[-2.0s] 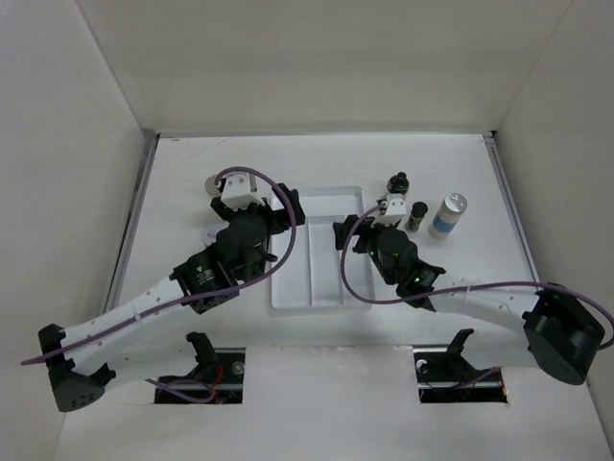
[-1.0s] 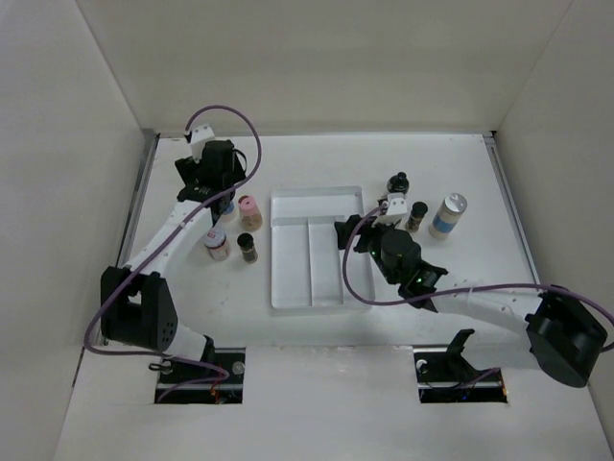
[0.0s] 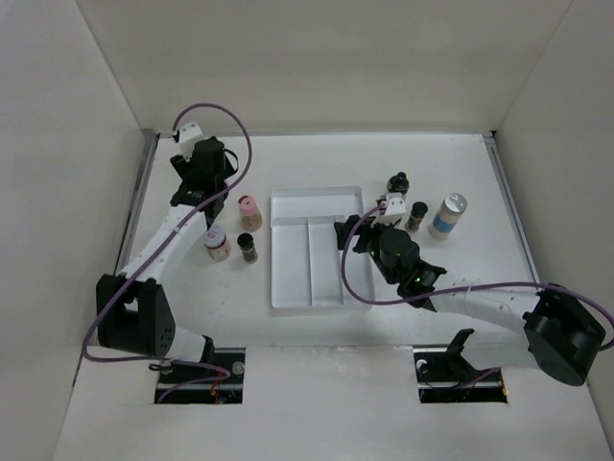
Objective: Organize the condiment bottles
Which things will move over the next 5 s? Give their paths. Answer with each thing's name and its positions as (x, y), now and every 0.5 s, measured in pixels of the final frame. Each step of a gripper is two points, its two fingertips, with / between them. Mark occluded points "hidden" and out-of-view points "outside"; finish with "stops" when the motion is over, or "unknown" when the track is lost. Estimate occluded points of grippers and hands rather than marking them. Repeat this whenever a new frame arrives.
brown spice bottle with black cap: hidden hidden hidden hidden (383, 225) (383, 225) (383, 225) (383, 225) (363, 200) (323, 195) (320, 198)
robot's left gripper: (198, 172)/(218, 163) (265, 154)/(287, 150) (277, 181)/(298, 180) (273, 189)/(301, 187) (261, 173)/(294, 168) (296, 236)/(310, 238) (301, 240)/(328, 245) (294, 239)/(325, 244) (287, 239)/(318, 242) stops
robot's right gripper: (336, 222)/(363, 218) (359, 213)/(363, 213) (364, 212)/(373, 212) (362, 208)/(386, 210) (380, 212)/(410, 218) (378, 208)/(409, 214) (376, 203)/(404, 208) (380, 207)/(400, 210) (356, 174)/(378, 177) (316, 182)/(337, 182) (315, 187)/(344, 187)

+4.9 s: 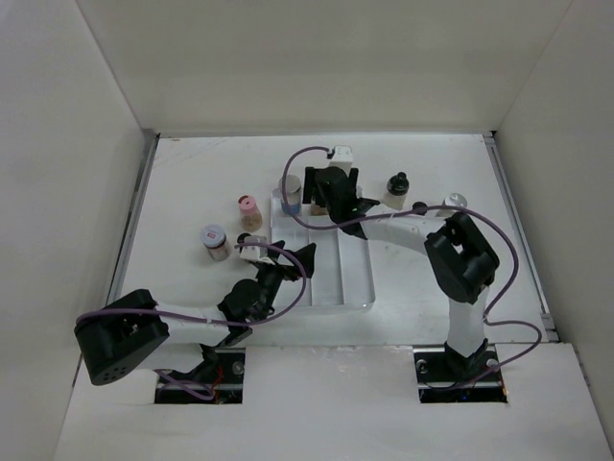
small black-lidded spice jar: (416, 216) hidden (416, 216) hidden hidden (353, 193) (347, 199) stops
tall blue-label bottle with silver lid: (448, 215) (448, 215) (448, 215) (448, 215) (448, 215) (448, 215) (448, 215) (448, 215) (448, 215) (444, 217) (382, 218)
robot's right gripper: (310, 187)/(338, 187) (388, 187)/(403, 191) (410, 201)/(433, 209) (412, 206)/(426, 210) (384, 185)/(400, 188) (348, 184)/(363, 185) (334, 189)/(359, 190) (405, 171)/(434, 183) (445, 191)/(475, 206) (446, 198)/(466, 208) (379, 196)/(402, 199)

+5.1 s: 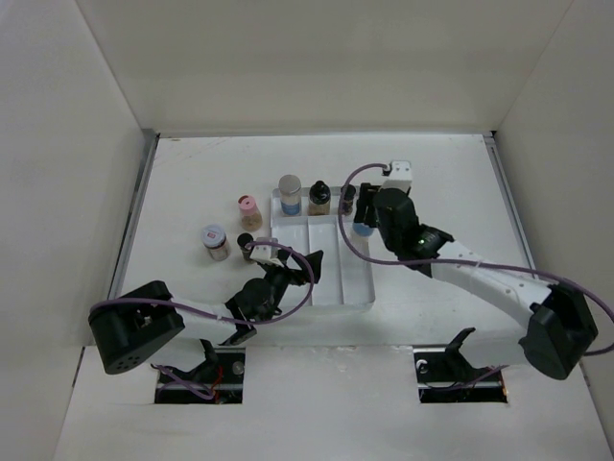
white spice bottle with black cap: hidden (395, 193) (395, 193) (395, 193) (394, 214) (362, 244) (356, 258) stops
robot's left gripper: (291, 246)/(321, 250) (291, 246)/(321, 250) (291, 246)/(321, 249) (291, 246)/(321, 249) (292, 247)/(322, 250) (291, 244)/(321, 247) (304, 242)/(310, 242) (265, 219)/(293, 214) (212, 212)/(239, 199) (198, 241)/(225, 225) (203, 243)/(221, 232)
robot's right gripper: (360, 200)/(382, 201) (344, 203)/(366, 202) (378, 176)/(409, 182) (387, 183)/(414, 188) (398, 203)/(419, 207) (356, 237)/(378, 236) (342, 249)/(373, 246) (395, 205)/(408, 207) (386, 209)/(400, 211) stops

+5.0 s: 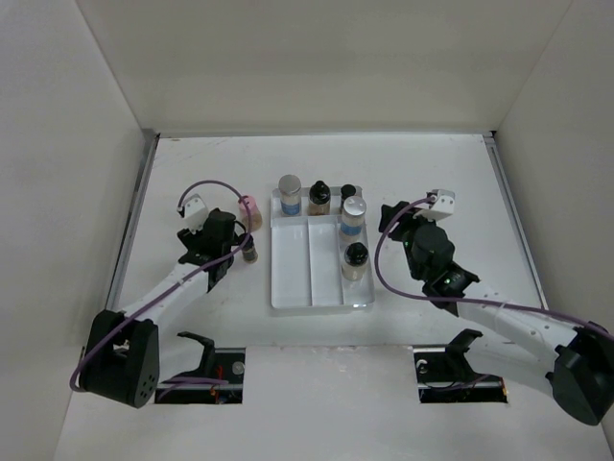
pink-capped spice bottle: (249, 212) (249, 212) hidden (249, 212) (249, 212) (249, 212) hidden (251, 206) (258, 188) (286, 220) hidden
robot's left gripper: (203, 243)/(221, 232) (186, 237)/(207, 224) (266, 208)/(289, 204) (281, 217)/(302, 215) (280, 222)/(301, 220) (277, 209)/(308, 206) (229, 200)/(257, 190) (240, 206)/(258, 201) (237, 188)/(253, 182) (274, 221)/(292, 221) (282, 240)/(299, 241)

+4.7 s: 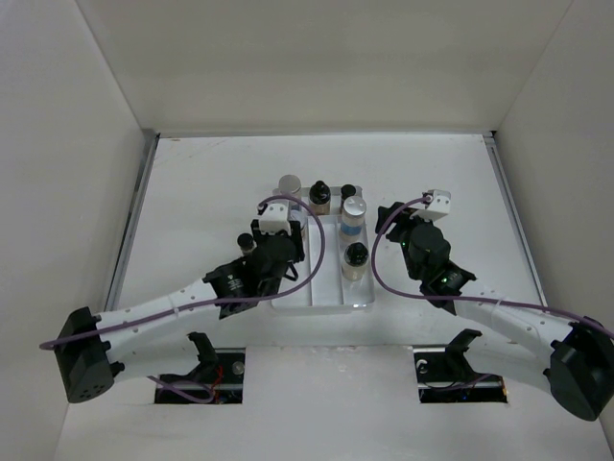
small black-lidded spice jar: (248, 248) (248, 248) (248, 248) (248, 248) hidden hidden hidden hidden (287, 284) stops
robot's left gripper: (279, 232)/(297, 233) (286, 241)/(302, 242) (271, 239)/(302, 239) (229, 228)/(255, 220) (236, 242)/(249, 238) (250, 245)/(264, 244) (282, 268)/(296, 271) (283, 267)/(304, 271) (260, 251)/(298, 253) (195, 231)/(224, 209) (192, 248)/(218, 224)
robot's right gripper: (380, 206)/(402, 210) (380, 206)/(402, 210) (381, 206)/(403, 210) (381, 207)/(402, 210) (380, 207)/(402, 211) (380, 207)/(402, 211) (379, 208)/(402, 212) (380, 208)/(402, 211) (379, 207)/(404, 211) (391, 203)/(422, 212) (388, 206)/(418, 215)

